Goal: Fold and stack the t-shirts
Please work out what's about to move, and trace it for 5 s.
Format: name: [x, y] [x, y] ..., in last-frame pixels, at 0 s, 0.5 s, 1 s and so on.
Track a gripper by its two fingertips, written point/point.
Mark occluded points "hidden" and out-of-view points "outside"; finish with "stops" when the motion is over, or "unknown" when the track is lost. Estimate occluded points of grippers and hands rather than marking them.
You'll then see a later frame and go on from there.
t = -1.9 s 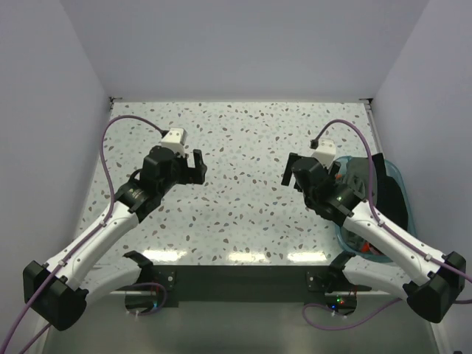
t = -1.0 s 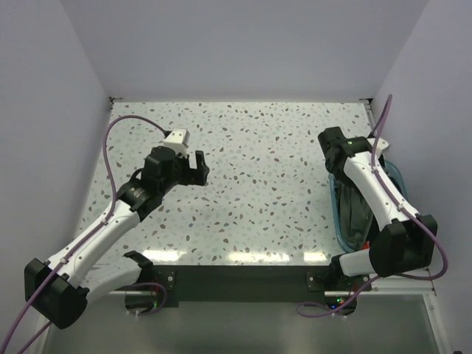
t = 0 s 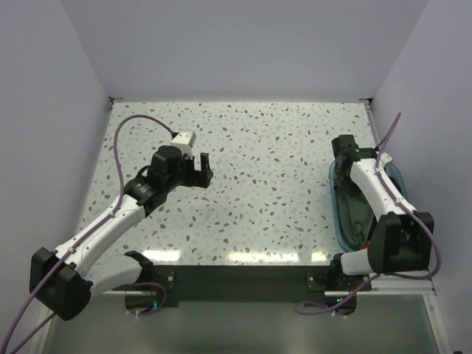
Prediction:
dark grey t-shirt: [358, 202] [353, 176] [266, 126] [213, 160] [216, 190] [217, 199] [217, 199] [217, 199] [217, 199] [219, 198] [221, 198]
robot's left gripper: [188, 169]/[212, 173] [189, 169]/[212, 173] [182, 155]/[206, 157] [174, 153]/[200, 152] [171, 195]/[188, 189] [162, 208]/[174, 199] [157, 207]/[169, 197] [162, 208]/[175, 198] [167, 211]/[178, 204] [178, 192]/[178, 192] [169, 184]/[183, 177]
robot's right gripper: [356, 194]/[356, 194] [348, 135]/[349, 135] [243, 79]/[244, 79] [275, 106]/[299, 109] [250, 164]/[272, 162] [206, 181]/[222, 175] [209, 179]/[218, 176] [221, 176]/[221, 176] [259, 156]/[259, 156] [289, 174]/[289, 174] [299, 185]/[299, 185]

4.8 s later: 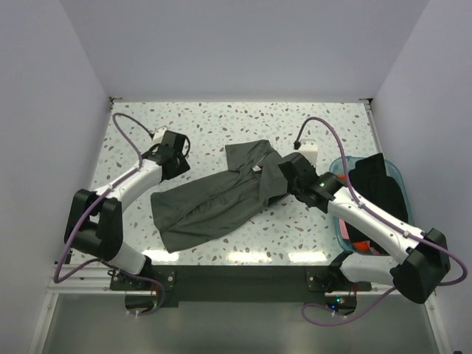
dark grey t-shirt: [221, 198] [221, 198] [223, 196] [228, 182] [233, 162] [233, 162] [233, 162] [232, 156] [231, 144] [229, 143] [227, 107]
robot's left gripper: [177, 172]/[184, 168] [165, 207]/[180, 200] [175, 210]/[177, 209] [179, 167]/[179, 167] [166, 152]/[183, 143] [163, 178]/[174, 171] [171, 174]/[178, 169] [172, 167]/[172, 167] [129, 110]/[129, 110] [133, 82]/[133, 82] [162, 41]/[162, 41]
robot's right gripper: [297, 182]/[297, 182] [300, 187]/[300, 187] [300, 188]/[300, 188] [301, 192]/[301, 192] [295, 197]/[295, 197] [291, 193]/[291, 193] [291, 193]/[291, 193] [290, 178]/[290, 179] [333, 125]/[333, 125] [323, 67]/[323, 67] [276, 50]/[276, 50]

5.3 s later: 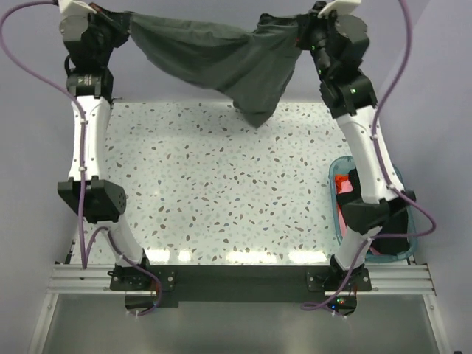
dark grey t-shirt: [225, 58] [233, 105] [232, 161] [232, 160] [232, 157] [232, 154] stops
robot's left gripper: [130, 14]/[130, 14] [159, 146]/[159, 146] [156, 196]/[156, 196] [151, 198]/[151, 198] [155, 177]/[155, 177] [155, 166]/[155, 166] [155, 166]/[155, 166] [156, 166]/[156, 166] [155, 163]/[156, 163] [153, 161]/[162, 152] [141, 173]/[155, 159]
robot's right gripper: [300, 17]/[300, 17] [293, 160]/[293, 160] [294, 211]/[294, 211] [298, 206]/[298, 206] [285, 174]/[285, 174] [286, 157]/[286, 157] [279, 148]/[279, 148] [280, 146]/[280, 146] [289, 147]/[289, 147] [288, 142]/[292, 143] [290, 152]/[306, 156]

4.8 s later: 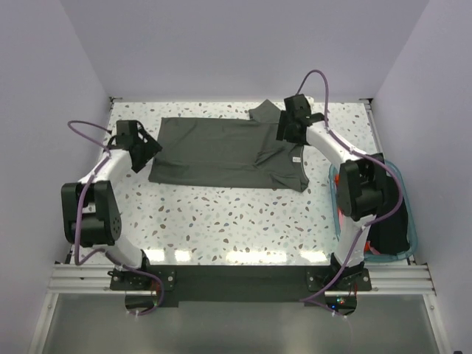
dark grey t-shirt: [232, 150] [232, 150] [232, 150] [232, 150] [232, 150] [232, 150] [232, 150] [232, 150] [232, 150] [230, 158] [230, 177]
robot's left gripper: [145, 164]/[159, 150] [144, 189]/[157, 176] [147, 192]/[158, 180] [148, 190]/[153, 184] [147, 186]/[155, 177] [151, 186]/[159, 177] [152, 182]/[157, 177] [152, 182]/[156, 177] [153, 181]/[154, 180] [149, 188]/[149, 188] [138, 211]/[144, 203]
robot's right gripper: [283, 139]/[302, 142] [298, 175]/[304, 176] [295, 181]/[301, 182] [299, 177]/[300, 178] [302, 169]/[303, 169] [302, 172]/[303, 172] [299, 177]/[313, 178] [297, 185]/[310, 187] [299, 185]/[302, 186] [304, 189]/[304, 189] [303, 209]/[314, 214]

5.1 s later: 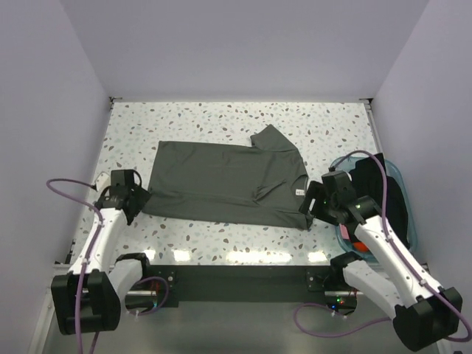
robot's left gripper: [133, 215]/[144, 199] [135, 151]/[150, 139] [149, 134]/[161, 129] [158, 140]/[168, 136] [162, 143]/[167, 141] [165, 141]/[165, 140] [164, 141]/[164, 141] [162, 140]/[163, 139] [158, 145]/[159, 144] [155, 152]/[156, 151] [152, 161]/[153, 160]
robot's right gripper: [300, 209]/[319, 216] [279, 147]/[297, 150] [267, 124]/[281, 125] [265, 126]/[279, 125] [267, 127]/[280, 126] [271, 126]/[271, 126] [276, 118]/[276, 118] [281, 126]/[281, 126] [282, 138]/[282, 138] [284, 153]/[284, 153] [287, 166]/[287, 166]

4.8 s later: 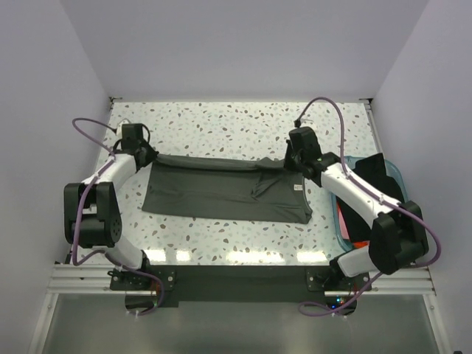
robot's left gripper: [152, 157]/[154, 156] [151, 172]/[154, 170] [147, 181]/[158, 170] [170, 177]/[181, 170] [172, 178]/[183, 172] [172, 179]/[183, 172] [172, 180]/[183, 173] [166, 180]/[174, 175] [156, 180]/[160, 176] stops
robot's right gripper: [287, 162]/[287, 162] [289, 179]/[289, 179] [283, 186]/[296, 187] [266, 182]/[277, 182] [263, 188]/[263, 188] [255, 198]/[255, 198] [258, 191]/[268, 190] [260, 191]/[269, 189] [258, 189]/[258, 189] [253, 190]/[259, 189] [257, 194]/[257, 194]

